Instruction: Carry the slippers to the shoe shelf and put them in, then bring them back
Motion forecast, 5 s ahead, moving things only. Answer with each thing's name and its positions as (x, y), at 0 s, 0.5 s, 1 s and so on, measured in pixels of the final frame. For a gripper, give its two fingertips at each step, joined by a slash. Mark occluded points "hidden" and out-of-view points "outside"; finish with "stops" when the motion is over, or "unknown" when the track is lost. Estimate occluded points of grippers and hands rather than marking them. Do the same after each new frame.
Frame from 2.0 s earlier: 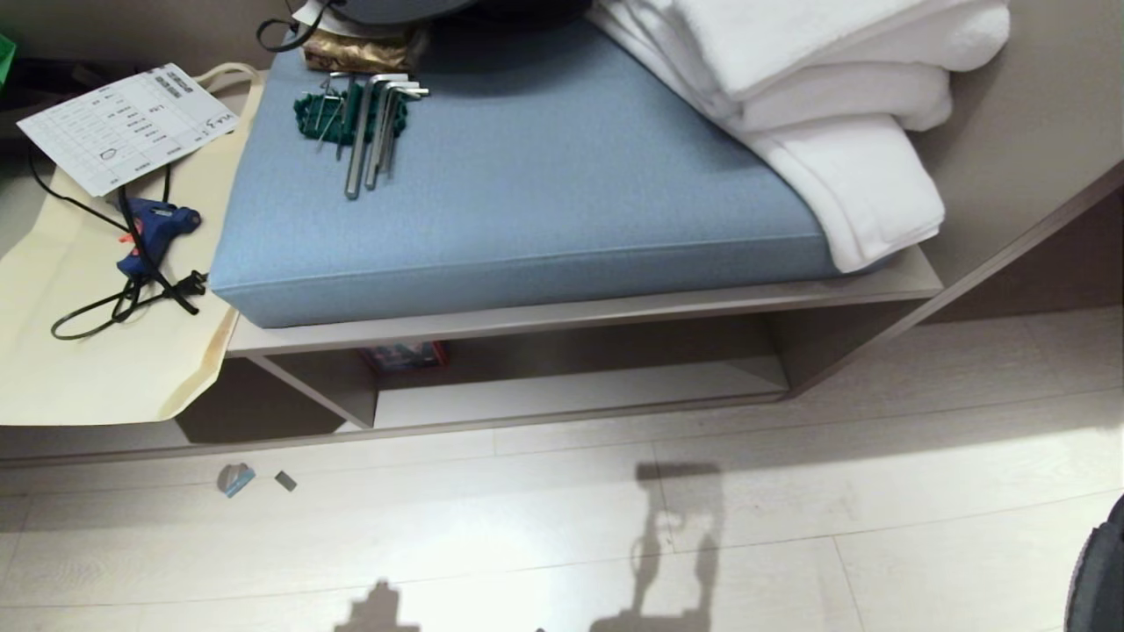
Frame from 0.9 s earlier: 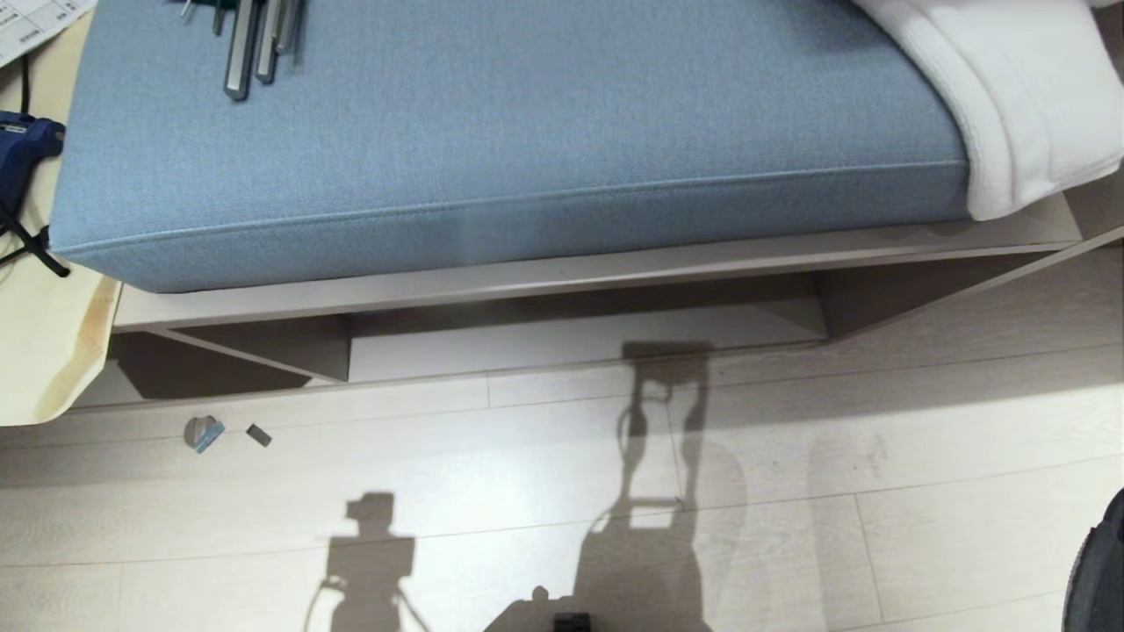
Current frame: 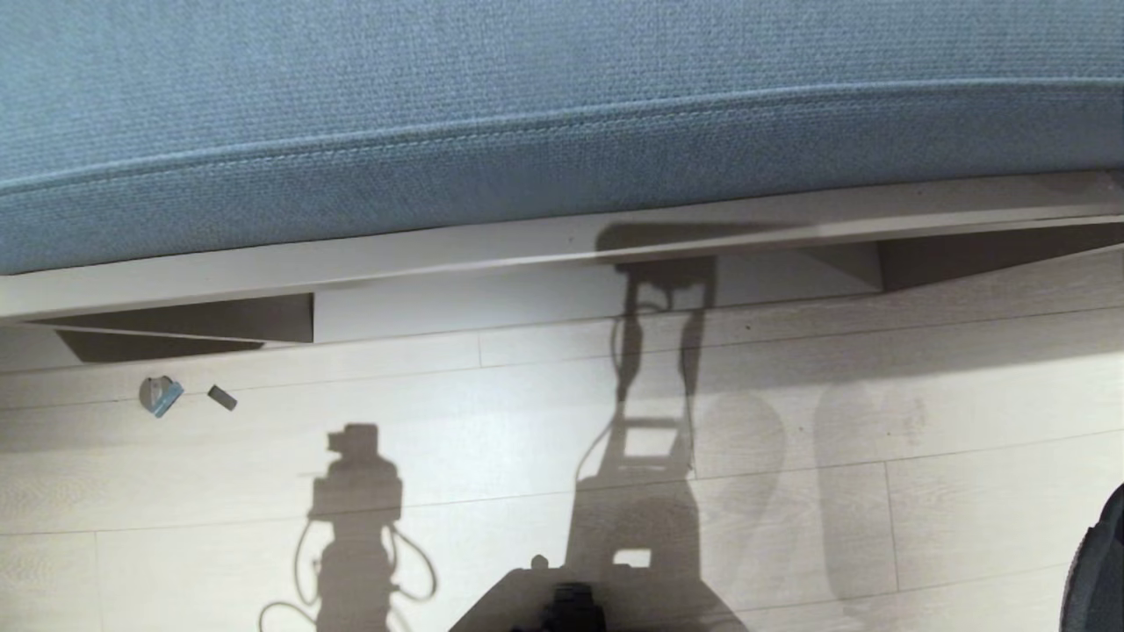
black left slipper: (1105, 585) (1105, 584) (1105, 583) (1105, 583) (1105, 583) (1065, 562) (1026, 541) (943, 440) (882, 346) (858, 289) (840, 226)
black right slipper: hidden hidden hidden hidden hidden hidden (1070, 463) (989, 377) (936, 293) (911, 242) (889, 190)
robot's right gripper: outside outside outside outside outside outside (1042, 495)/(1046, 493) (950, 355)/(954, 355) (902, 286)/(906, 285) (881, 239)/(885, 238) (867, 178)/(870, 177)

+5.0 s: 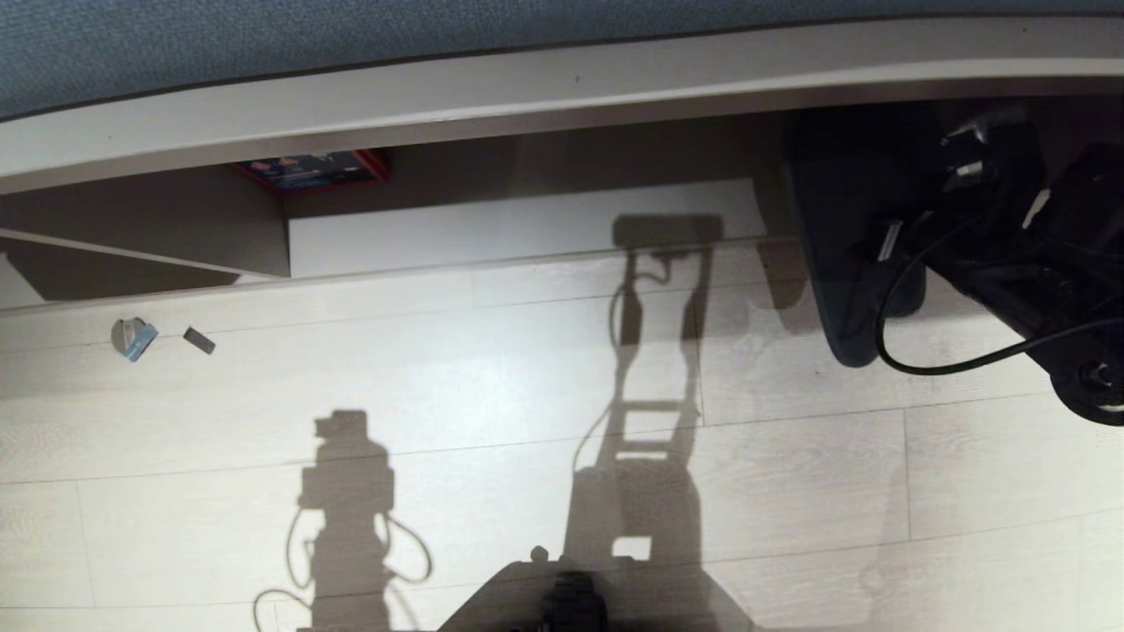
black left slipper: (840, 226) (822, 198) (813, 165) (818, 137) (799, 144) (781, 160) (780, 167) stops
black right slipper: (889, 190) (871, 166) (862, 138) (867, 114) (863, 120) (862, 127) stops
robot's right gripper: (867, 178)/(870, 177) (845, 146)/(848, 145) (842, 115)/(845, 114) (862, 62)/(865, 61) (835, 78)/(867, 70) (799, 115)/(865, 97) (790, 144)/(868, 120) (811, 141)/(902, 110) (806, 224)/(893, 188) (844, 245)/(906, 216) (994, 295)/(997, 293)

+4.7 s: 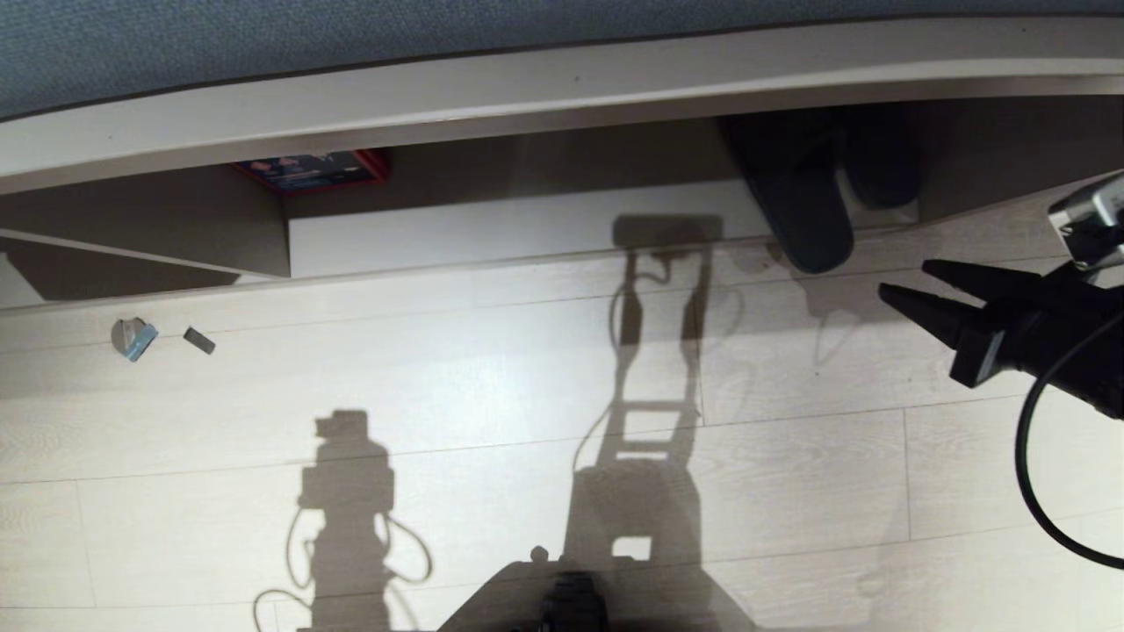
robot's right gripper: (889, 281)/(931, 259) outside outside outside outside outside outside outside outside (1073, 412)/(1077, 410) (836, 346)/(838, 345)

